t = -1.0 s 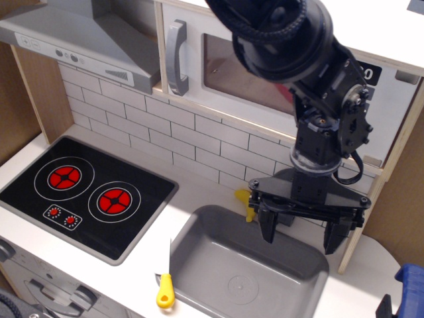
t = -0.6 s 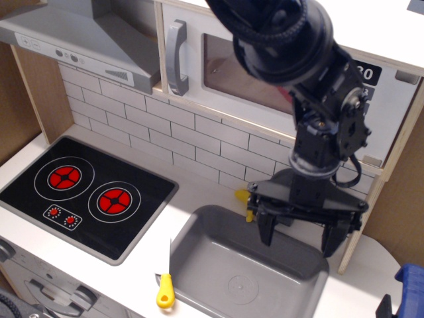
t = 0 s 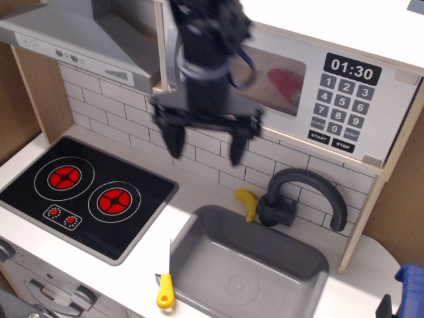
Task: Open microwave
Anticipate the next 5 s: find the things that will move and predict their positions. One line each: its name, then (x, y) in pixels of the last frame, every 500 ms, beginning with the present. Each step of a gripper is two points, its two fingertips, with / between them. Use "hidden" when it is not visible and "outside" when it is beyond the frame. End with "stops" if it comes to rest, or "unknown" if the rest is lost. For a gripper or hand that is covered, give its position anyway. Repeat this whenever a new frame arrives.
white toy microwave door: (280, 84) (280, 84) (280, 84) (280, 84) (280, 84) (276, 89) (274, 92) (274, 92) (274, 92) (272, 94) (270, 97)
black robot gripper: (176, 157)/(235, 164) (140, 103)/(193, 109) (140, 77)/(188, 83) (145, 75)/(183, 82) (153, 77)/(176, 84) (137, 95)/(150, 102) (114, 140)/(123, 149) (83, 120)/(115, 123) (72, 81)/(125, 77) (87, 74)/(136, 62) (113, 85)/(158, 68)

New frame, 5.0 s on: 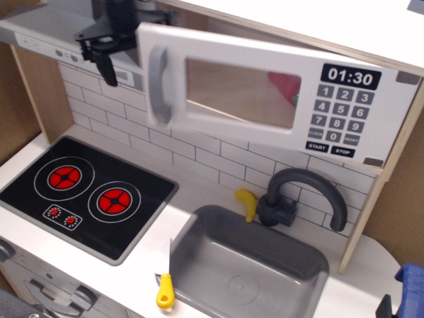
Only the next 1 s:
white toy microwave door: (270, 97) (267, 137) (325, 211)
black robot gripper: (113, 85)/(158, 68) (168, 135)/(225, 132) (228, 201)/(295, 207)

